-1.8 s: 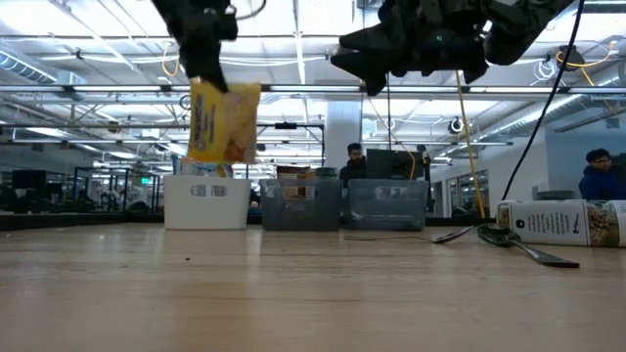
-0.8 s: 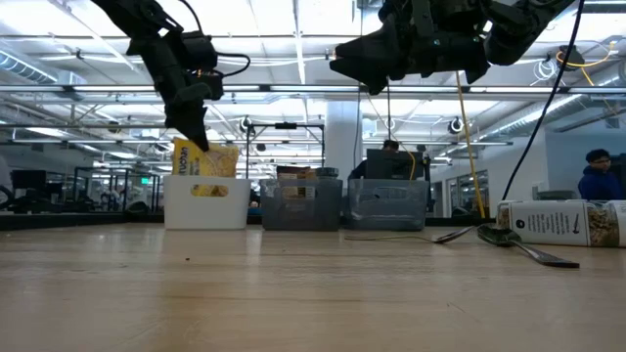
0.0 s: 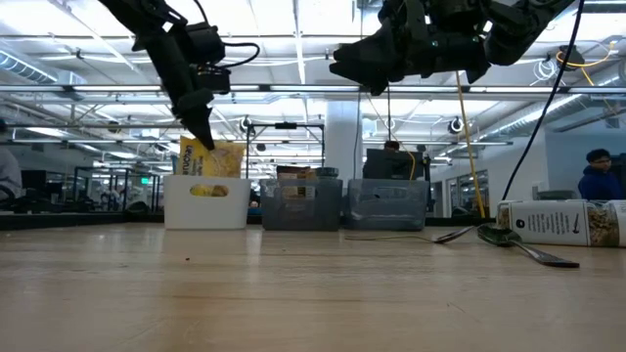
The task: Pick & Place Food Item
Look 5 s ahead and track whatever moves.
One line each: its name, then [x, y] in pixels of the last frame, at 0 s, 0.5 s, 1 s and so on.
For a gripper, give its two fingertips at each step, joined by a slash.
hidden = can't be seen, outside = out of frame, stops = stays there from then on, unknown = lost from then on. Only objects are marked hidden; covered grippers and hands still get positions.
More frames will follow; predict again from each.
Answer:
yellow ramen packet: [208, 176] [202, 192] stops
iridescent metal spoon: [403, 238] [403, 238] [403, 238] [403, 238] [403, 238] [403, 238] [403, 238] [403, 238] [403, 238] [401, 234] [384, 200]
robot's left gripper: [214, 149]/[214, 149] [206, 165]/[206, 165] [206, 163]/[207, 164] [213, 142]/[217, 145] [279, 102]/[279, 89] [287, 111]/[284, 97] [292, 124]/[292, 112] [304, 163]/[305, 152] [312, 146]/[313, 132] stops
robot's right gripper: [334, 55]/[331, 67] [334, 54]/[331, 66] [334, 54]/[331, 65] [334, 54]/[331, 66] [337, 68]/[333, 79] [365, 106]/[357, 121] [440, 172]/[432, 183] [468, 188]/[445, 176] [468, 235]/[445, 215] [465, 238]/[452, 227] [439, 213]/[439, 213]

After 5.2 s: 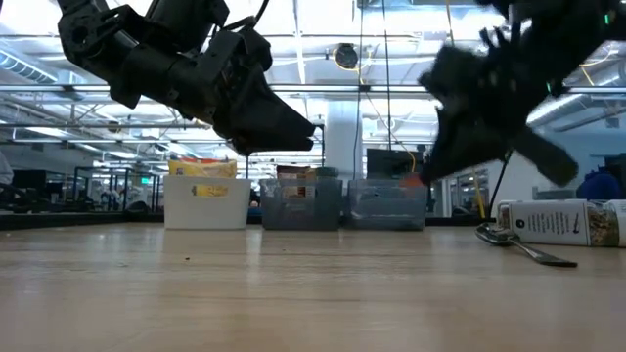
iridescent metal spoon: [373, 180] [366, 136] [363, 118] [350, 92] [345, 84] [340, 77] [335, 69] [333, 66] [331, 62] [329, 59] [343, 49]
robot's left gripper: [313, 143]/[313, 129] [335, 109]/[334, 91] [327, 87]/[321, 54] [318, 85]/[313, 47] [315, 84]/[311, 51] [317, 68]/[316, 66] [317, 69]/[316, 64] [318, 75]/[316, 59] [317, 68]/[315, 60] [313, 69]/[313, 68] [332, 65]/[332, 65]
robot's right gripper: [425, 180]/[425, 180] [426, 142]/[426, 142] [424, 129]/[424, 129] [404, 100]/[404, 100] [390, 77]/[390, 77] [390, 79]/[390, 79] [390, 78]/[390, 78] [389, 77]/[389, 77] [385, 69]/[385, 69] [375, 47]/[370, 29] [383, 36]/[380, 4]

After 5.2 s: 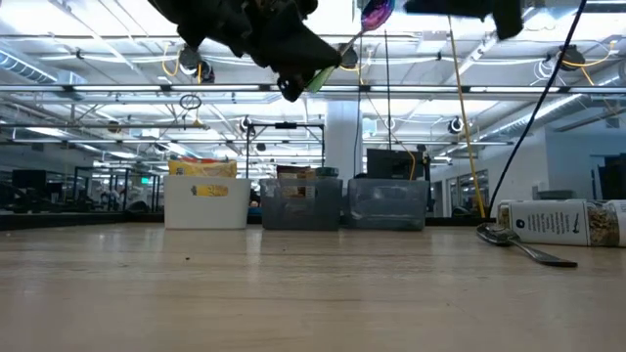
iridescent metal spoon: [349, 45] [374, 0] [384, 24] [392, 22] [395, 22] [395, 23] [396, 25] [405, 33] [413, 40] [397, 71] [377, 110]
robot's left gripper: [337, 60]/[337, 60] outside [386, 29]/[386, 29] [395, 24]/[395, 24] [394, 28]/[394, 28] [394, 30]/[394, 30] [392, 34]/[395, 33] [384, 34]/[398, 28] [310, 72]/[314, 65] [261, 142]/[261, 141] [297, 122]/[293, 110]
robot's right gripper: [405, 10]/outside [422, 14]/[427, 20] outside/[412, 14] [387, 7]/[395, 25] [387, 14]/[393, 25] [390, 19]/[391, 20] [391, 22]/[391, 22] [398, 34]/[398, 34] [411, 47]/[411, 47] [389, 61]/[389, 61] [374, 114]/[374, 114]

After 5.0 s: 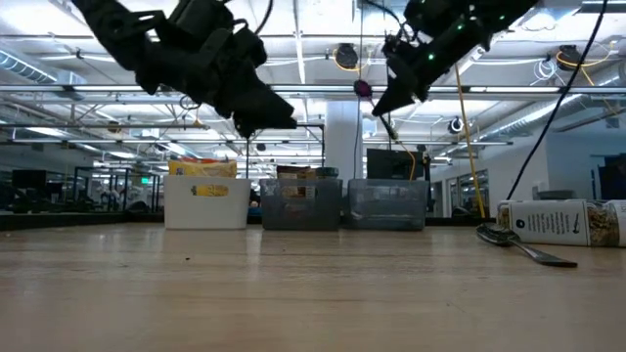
iridescent metal spoon: [377, 110] [372, 144] [372, 166] [372, 183] [370, 182] [377, 198] [378, 199] [378, 207] [378, 211] [378, 214] [378, 217]
robot's left gripper: [297, 122]/[293, 110] [307, 45]/[298, 28] [274, 45]/[268, 32] [268, 57]/[261, 44] [268, 59]/[262, 48] [265, 67]/[260, 56] stops
robot's right gripper: [374, 114]/[374, 114] [369, 146]/[369, 146] [371, 170]/[371, 170] [373, 191]/[373, 191] [368, 185]/[368, 185] [371, 197]/[371, 197] [375, 198]/[375, 198] [377, 204]/[377, 204] [377, 209]/[377, 209] [379, 209]/[379, 209] [380, 219]/[380, 219]

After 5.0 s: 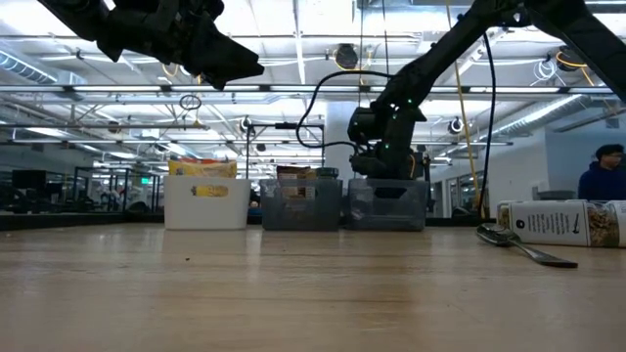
robot's left gripper: [265, 69]/[259, 59] [264, 70]/[258, 59] [263, 75]/[257, 64] [263, 74]/[257, 62] [265, 52]/[257, 36] [287, 41]/[282, 23] [309, 41]/[303, 16] [304, 22]/outside [315, 82]/[315, 67] [317, 100]/[321, 91] [313, 101]/[317, 97]
robot's right gripper: [380, 219]/[380, 219] [379, 220]/[379, 220] [372, 211]/[378, 213] [371, 170]/[377, 174] [353, 134]/[354, 142] [375, 8]/[365, 28] outside/[399, 27] [432, 70]/[418, 90] [423, 88]/[413, 99] [390, 101]/[384, 115] [402, 109]/[398, 122]

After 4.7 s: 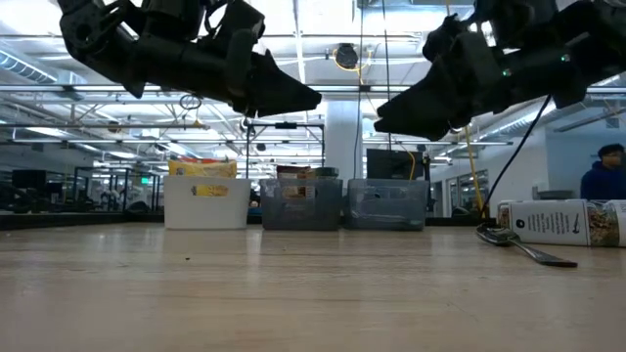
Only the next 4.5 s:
spice jar with purple label: hidden hidden hidden hidden hidden hidden hidden hidden [493, 149] [433, 112]
robot's left gripper: [317, 102]/[321, 97] [311, 101]/[315, 97] [310, 109]/[313, 105] [310, 118]/[310, 111] [311, 110]/[310, 100] [311, 100]/[307, 86] [310, 97]/[306, 82] [311, 100]/[308, 88] [316, 101]/[320, 85] [327, 90]/[335, 58]
robot's right gripper: [379, 111]/[376, 126] [438, 119]/[432, 133] [547, 182]/[548, 186] [601, 216]/[605, 218] [611, 233]/[609, 235] [619, 234]/[614, 235] outside/[623, 236] [615, 220]/[605, 222] [507, 134]/[499, 146] [458, 127]/[446, 134]

